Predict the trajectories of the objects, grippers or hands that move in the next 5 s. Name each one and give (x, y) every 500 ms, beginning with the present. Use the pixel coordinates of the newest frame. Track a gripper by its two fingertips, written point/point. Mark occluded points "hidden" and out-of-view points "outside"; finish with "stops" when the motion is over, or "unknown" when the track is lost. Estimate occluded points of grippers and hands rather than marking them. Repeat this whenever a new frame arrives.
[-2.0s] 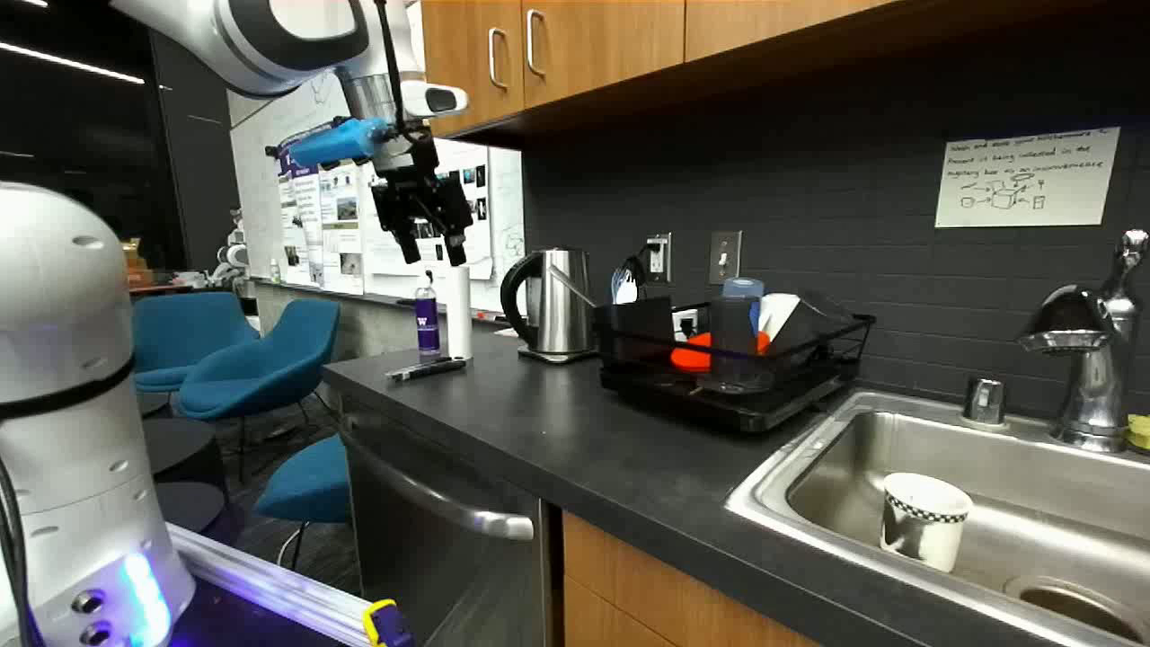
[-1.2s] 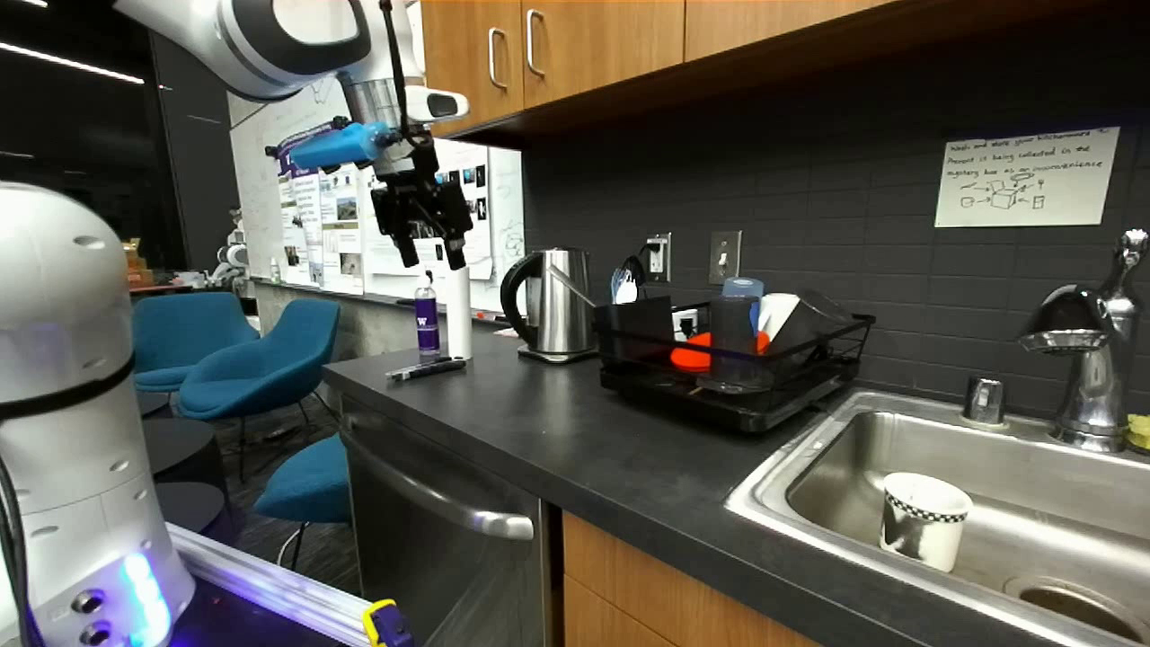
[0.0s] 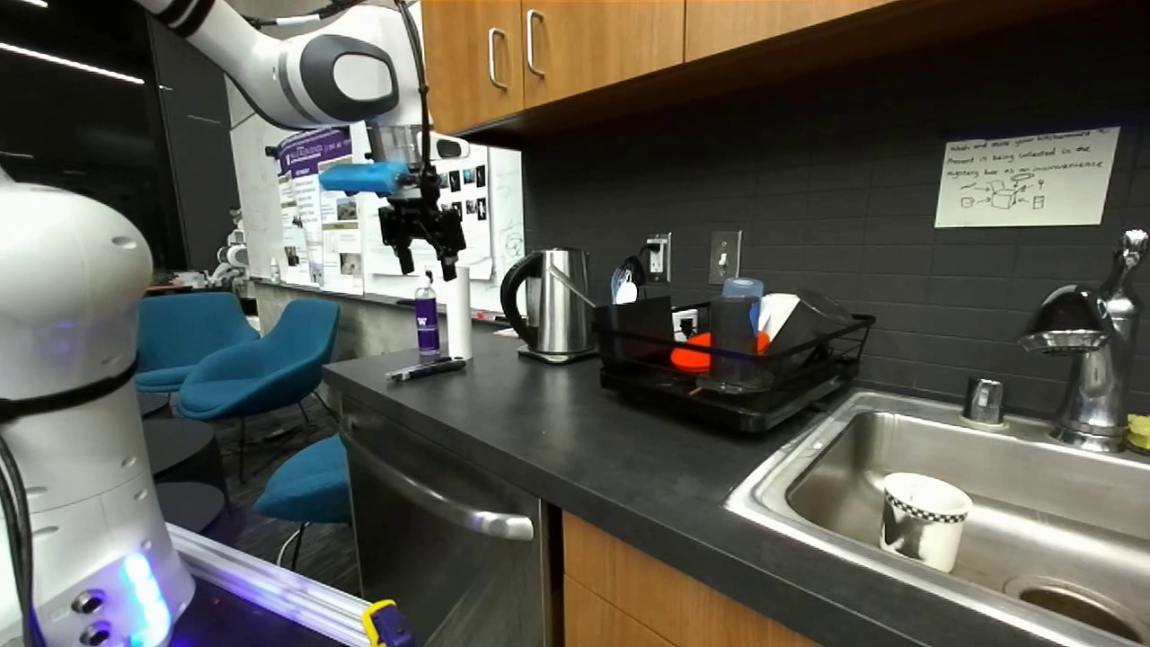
gripper: (450, 282)/(411, 276) (459, 284)/(424, 277) (458, 291)/(429, 285) (457, 305)/(432, 298) (458, 305)/(433, 299) (458, 306)/(434, 299) (455, 317)/(430, 310) (449, 330)/(428, 323) (456, 338)/(441, 331) (461, 347)/(448, 339) (463, 353)/(451, 347)

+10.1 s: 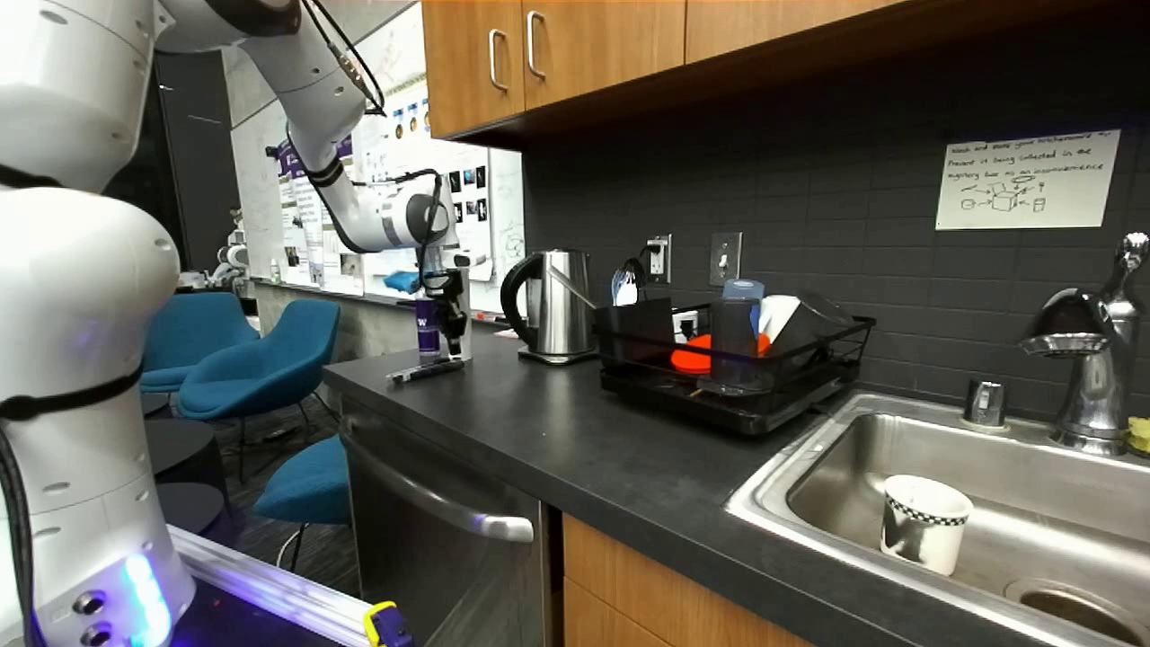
silver and black metal tongs: (426, 370) (426, 370) (424, 370) (417, 374) (409, 377) stops
gripper: (455, 354)/(455, 354) (455, 358)/(455, 358) (455, 359)/(454, 359) (448, 362)/(448, 362) (436, 368)/(436, 368) (423, 377)/(423, 377) (414, 385)/(414, 385) (418, 372)/(418, 372) (423, 354)/(423, 354) stops

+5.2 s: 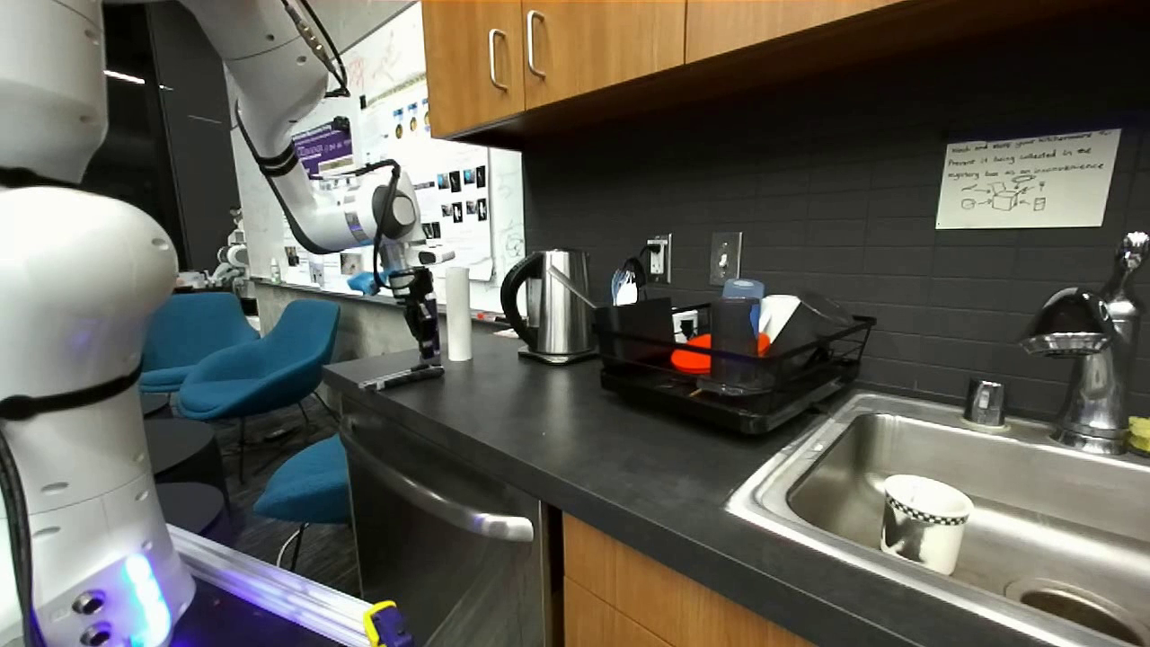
gripper: (429, 358)/(429, 358) (431, 363)/(431, 363) (434, 364)/(434, 364) (433, 365)/(432, 365) (428, 368)/(428, 368) (422, 371)/(422, 371) (412, 376)/(412, 376) (405, 375)/(405, 374) (400, 372)/(393, 365) (390, 366)/(380, 349) (382, 366)/(373, 344)

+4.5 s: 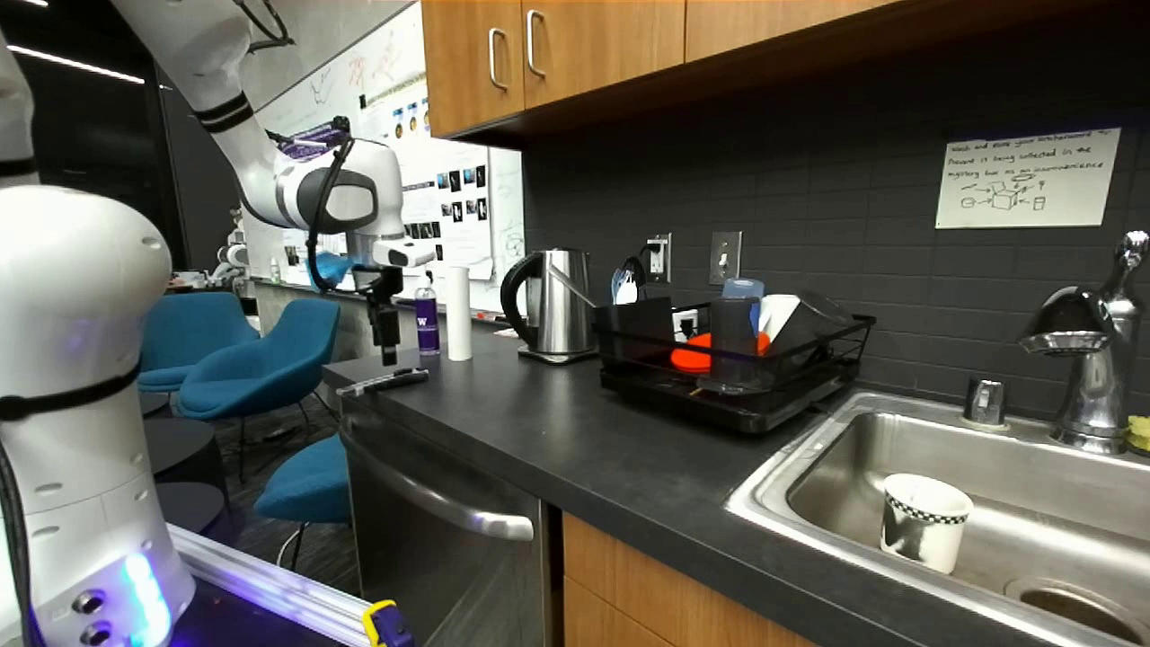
gripper: (389, 366)/(380, 348) (383, 366)/(373, 344) (388, 372)/(375, 347) (386, 373)/(372, 347) (372, 347)/(348, 327) (349, 320)/(317, 320) (309, 320)/(278, 334) (276, 344)/(245, 359) (282, 349)/(253, 365) (290, 354)/(273, 373) (294, 358)/(279, 376)

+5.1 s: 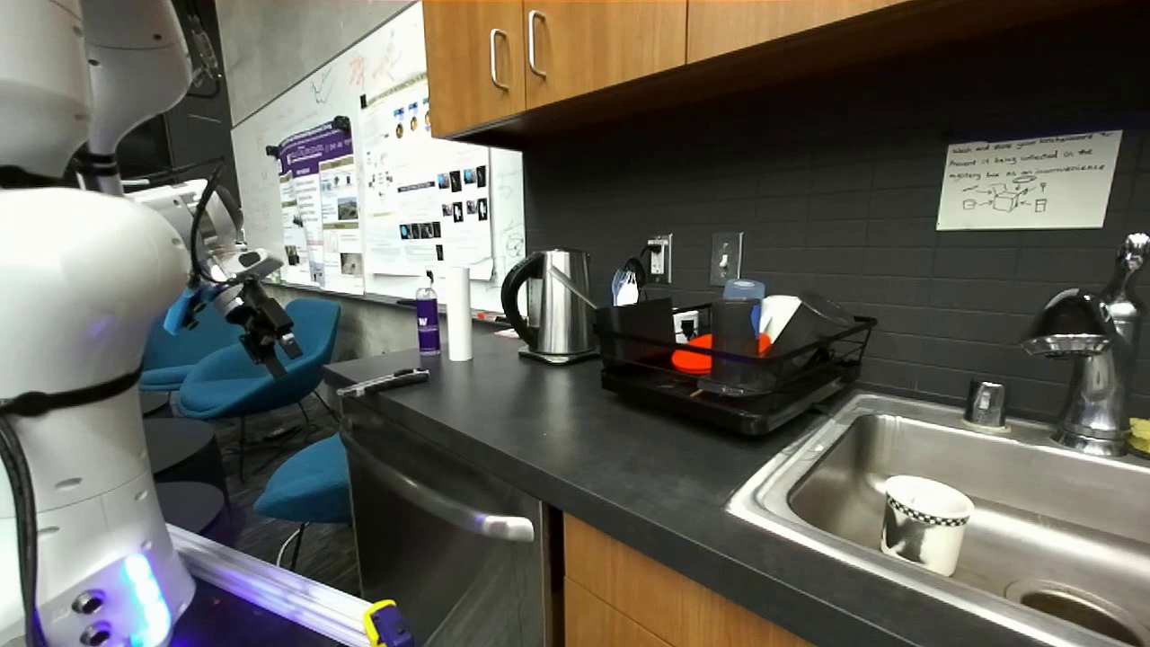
silver and black metal tongs: (383, 381) (383, 381) (383, 381) (383, 381) (383, 381) (385, 382) (388, 381) (388, 380) (372, 375) (354, 355) (341, 332)
gripper: (298, 358)/(283, 376) (319, 359)/(307, 379) (333, 363)/(323, 384) (345, 370)/(336, 392) (359, 373)/(351, 395) (370, 376)/(362, 399) (378, 389)/(373, 399) (377, 394)/(374, 399) (357, 393)/(354, 396) (341, 369)/(338, 371) (318, 346)/(315, 346)

